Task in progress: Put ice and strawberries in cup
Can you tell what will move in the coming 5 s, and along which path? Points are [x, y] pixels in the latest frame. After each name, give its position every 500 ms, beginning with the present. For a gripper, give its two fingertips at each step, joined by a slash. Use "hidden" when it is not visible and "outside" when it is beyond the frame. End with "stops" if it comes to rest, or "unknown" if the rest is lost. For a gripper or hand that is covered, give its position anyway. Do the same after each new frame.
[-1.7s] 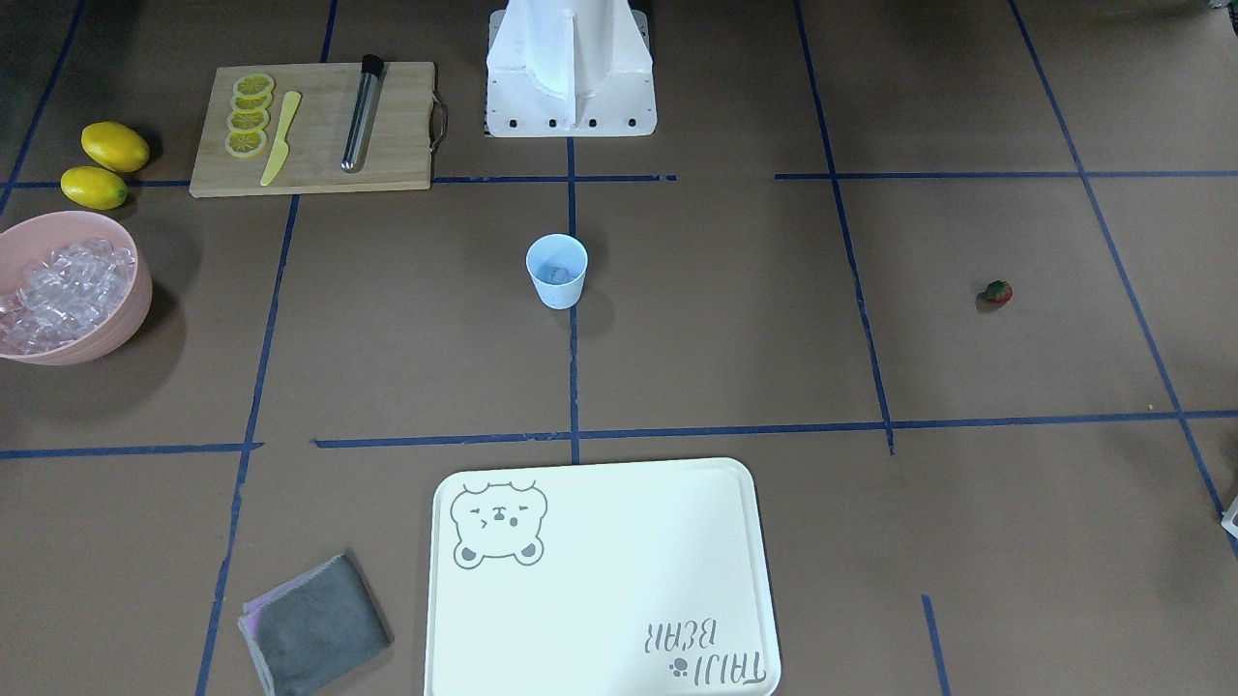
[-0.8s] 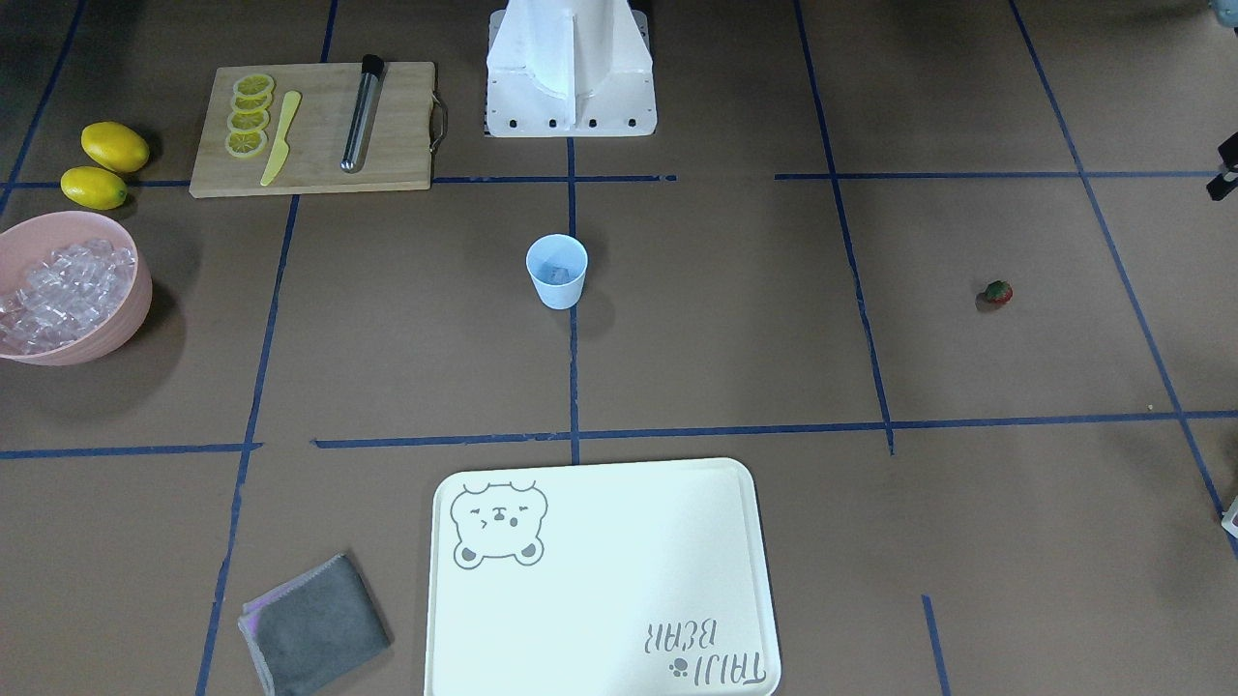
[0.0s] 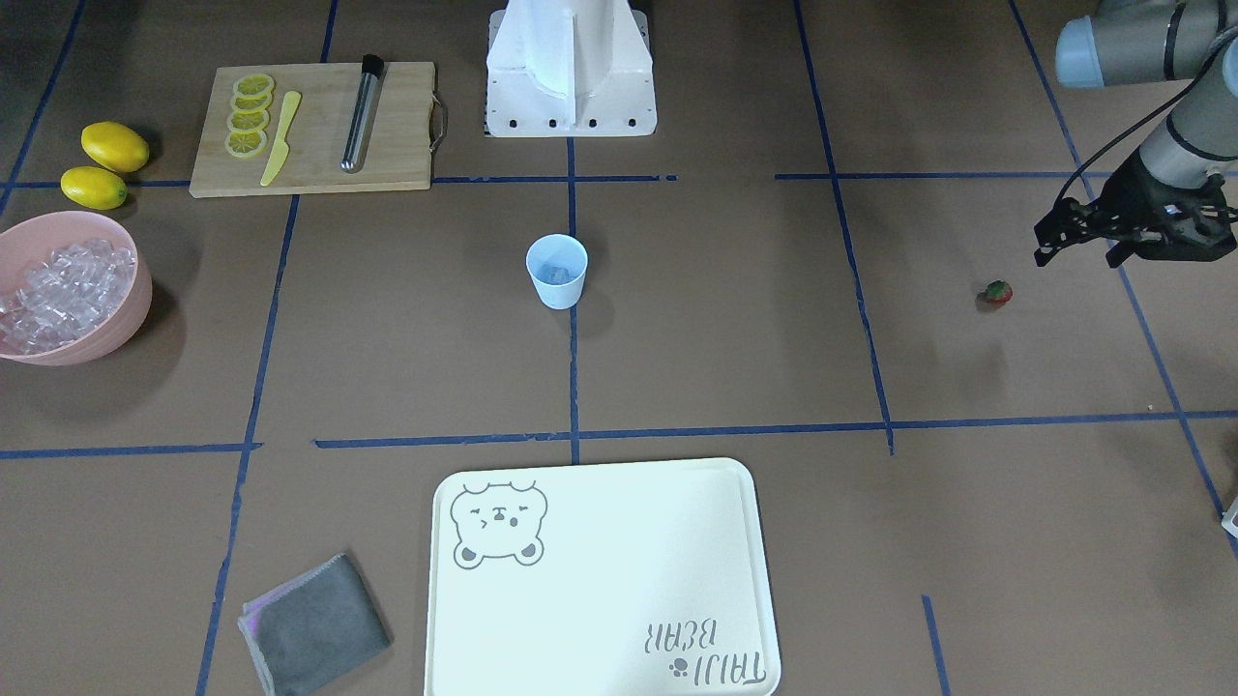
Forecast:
red strawberry: [996, 294] [996, 294] [996, 294] [996, 294] [996, 294] [993, 285] [998, 267] [989, 244] [910, 232] [819, 228] [703, 239]
robot's left gripper: [1105, 264]/[1038, 262] [1060, 282]/[997, 280] [1052, 292]/[991, 289] [1037, 296]/[978, 293] [1019, 298]/[969, 296] [1004, 296]/[982, 295] [1006, 280]/[983, 278] [1022, 244]/[996, 243] [962, 243]/[933, 241] [827, 227]/[797, 224] [702, 239]/[673, 238]

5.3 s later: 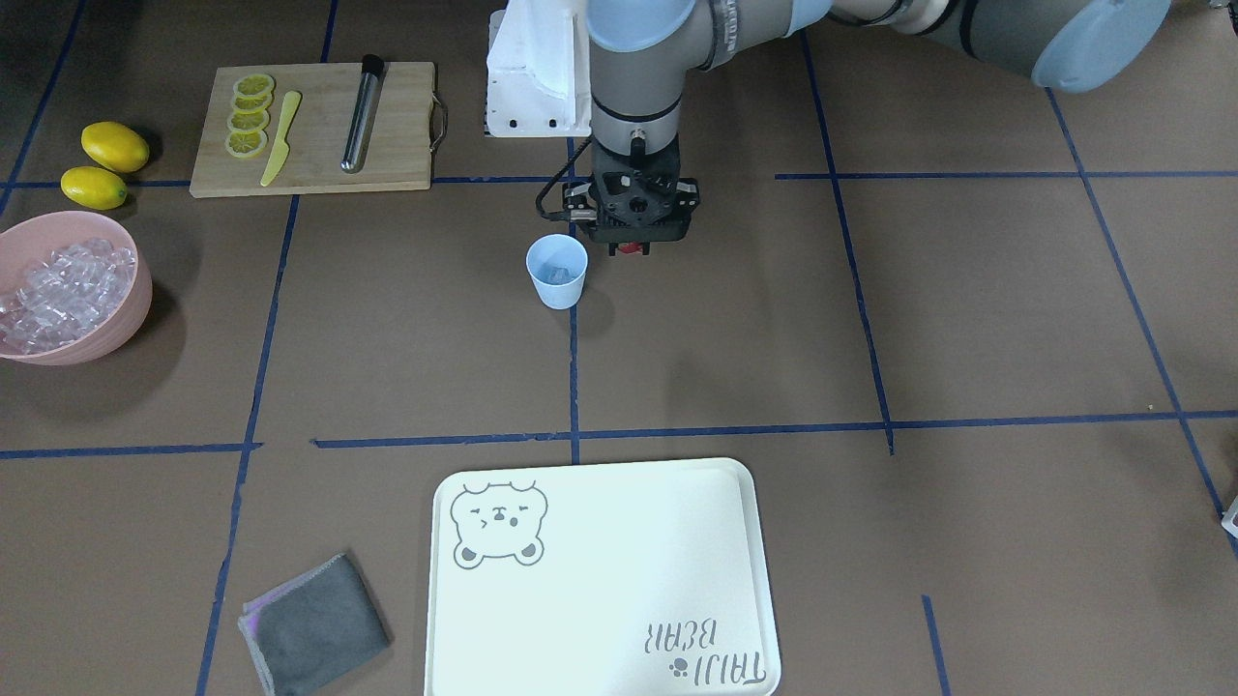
red strawberry: [629, 246] [575, 254] [568, 262] [567, 270] stops
robot's left gripper: [640, 252]/[612, 253] [585, 260]/[559, 262] [582, 256]/[549, 259] [631, 258]/[560, 263] [849, 262]/[772, 255] [1072, 269]/[987, 254] outside/[1172, 210] outside outside stops

